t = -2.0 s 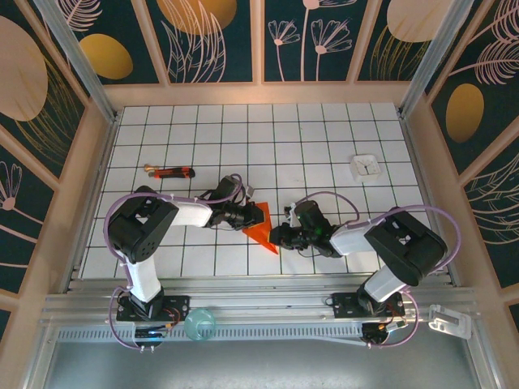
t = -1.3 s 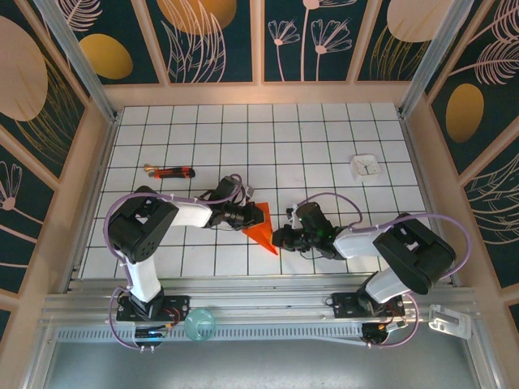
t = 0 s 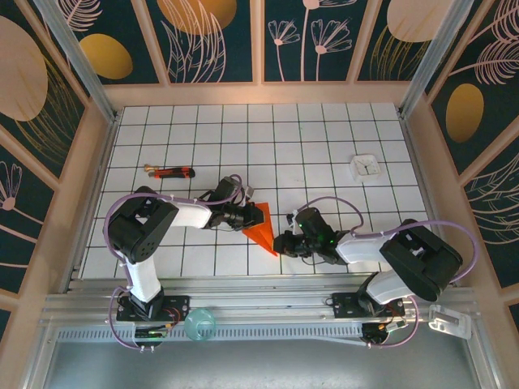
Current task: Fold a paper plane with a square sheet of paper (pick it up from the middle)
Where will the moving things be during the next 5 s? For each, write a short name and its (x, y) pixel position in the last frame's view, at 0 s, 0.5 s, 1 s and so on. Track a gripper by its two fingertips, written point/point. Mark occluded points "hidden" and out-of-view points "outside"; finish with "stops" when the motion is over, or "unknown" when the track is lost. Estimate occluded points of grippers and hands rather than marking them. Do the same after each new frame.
robot's right gripper: (273, 247)/(274, 247) (274, 248)/(274, 248) (273, 248)/(274, 249) (274, 251)/(274, 251) (274, 251)/(275, 251) (278, 248)/(280, 249) (264, 235)/(265, 235) (263, 236)/(264, 236) (267, 242)/(267, 242) (270, 245)/(270, 245) (273, 251)/(273, 251)

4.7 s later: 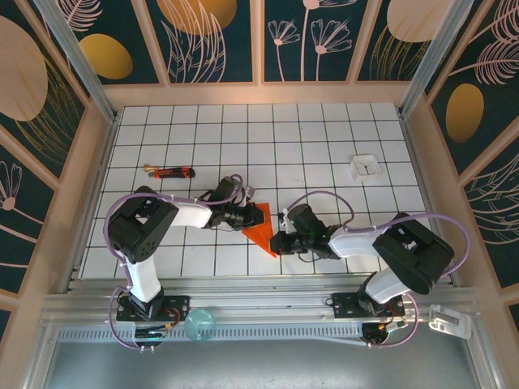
robot's left gripper: (261, 222)/(264, 221) (262, 222)/(264, 221) (262, 222)/(264, 222) (262, 222)/(264, 222) (262, 222)/(264, 222) (262, 223)/(265, 223) (263, 223)/(265, 223) (263, 223)/(265, 223) (263, 223)/(265, 222) (261, 212)/(270, 209) (257, 231)/(259, 230)
robot's right gripper: (271, 247)/(271, 247) (277, 254)/(277, 254) (265, 240)/(265, 240) (266, 244)/(266, 244) (271, 251)/(271, 251) (274, 258)/(274, 258) (283, 262)/(283, 262) (270, 249)/(270, 249) (272, 254)/(272, 254) stops

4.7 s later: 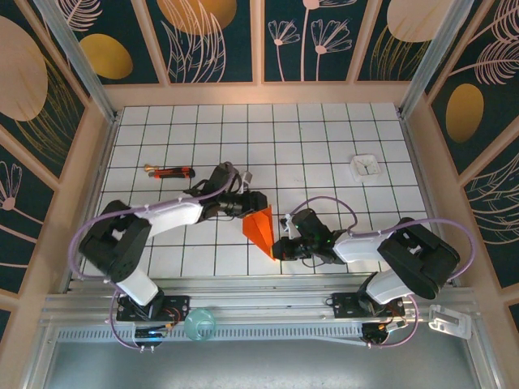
robot's left gripper: (259, 209)/(268, 206) (262, 236)/(262, 236) (268, 241)/(268, 241) (270, 241)/(270, 241) (270, 241)/(270, 241) (265, 235)/(266, 235) (262, 230)/(263, 230) (258, 219)/(258, 218) (255, 210)/(255, 209) (239, 186)/(241, 184) (233, 200)/(239, 195)
robot's right gripper: (273, 254)/(273, 254) (273, 253)/(273, 253) (273, 253)/(273, 253) (273, 253)/(273, 253) (274, 254)/(274, 254) (273, 255)/(273, 255) (273, 255)/(273, 255) (273, 255)/(273, 255) (272, 254)/(272, 254) (273, 255)/(273, 255) (274, 225)/(280, 226)

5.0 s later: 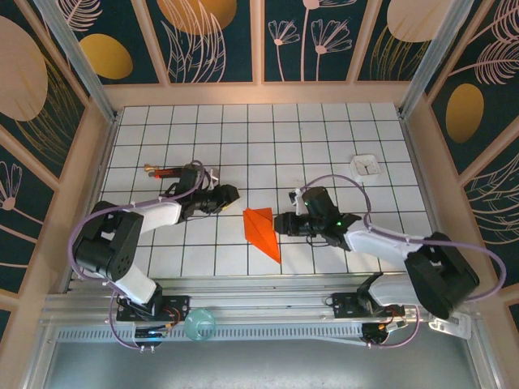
orange folded paper: (260, 231) (260, 231) (261, 231) (274, 224) (307, 206) (279, 219) (273, 221) (274, 221) (272, 219) stops
robot's left gripper: (233, 201)/(239, 196) (231, 207)/(238, 201) (232, 206)/(239, 200) (231, 206)/(238, 200) (219, 194)/(229, 187) (209, 190)/(221, 183) (241, 216)/(248, 211) (262, 221)/(264, 220) (265, 201)/(269, 199) (251, 208)/(257, 206) (265, 222)/(266, 221)
robot's right gripper: (274, 225)/(280, 225) (268, 223)/(274, 223) (265, 224)/(269, 223) (273, 222)/(273, 222) (302, 198)/(302, 198) (261, 221)/(265, 220) (280, 209)/(287, 210) (288, 234)/(289, 234) (262, 239)/(265, 239) (287, 216)/(295, 218) (289, 217)/(302, 222)

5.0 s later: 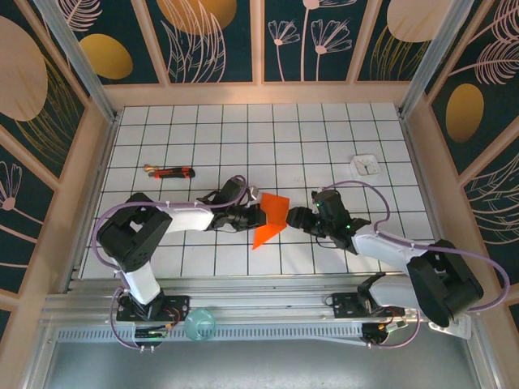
robot's left gripper: (265, 222)/(266, 221) (259, 223)/(259, 223) (259, 223)/(259, 223) (256, 222)/(261, 221) (259, 227)/(269, 231) (261, 231)/(271, 237) (261, 230)/(270, 235) (261, 230)/(268, 234) (258, 230)/(269, 236) (257, 231)/(268, 238) (260, 230)/(266, 234)
robot's right gripper: (289, 217)/(302, 222) (283, 223)/(295, 228) (279, 222)/(284, 224) (280, 221)/(280, 221) (280, 221)/(280, 221) (279, 221)/(279, 221) (279, 220)/(279, 220) (278, 220)/(278, 220) (277, 219)/(277, 219) (278, 224)/(278, 224) (277, 224)/(277, 224)

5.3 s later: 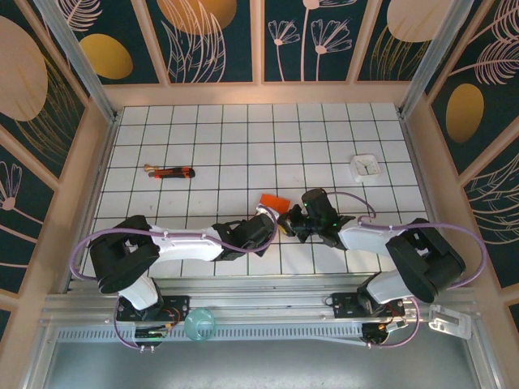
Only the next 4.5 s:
robot's left gripper: (261, 230)/(265, 233) (263, 233)/(263, 233) (264, 237)/(264, 237) (266, 237)/(267, 237) (266, 238)/(267, 238) (263, 238)/(265, 239) (260, 239)/(266, 243) (260, 237)/(266, 242) (262, 239)/(264, 240) (264, 242)/(264, 242)

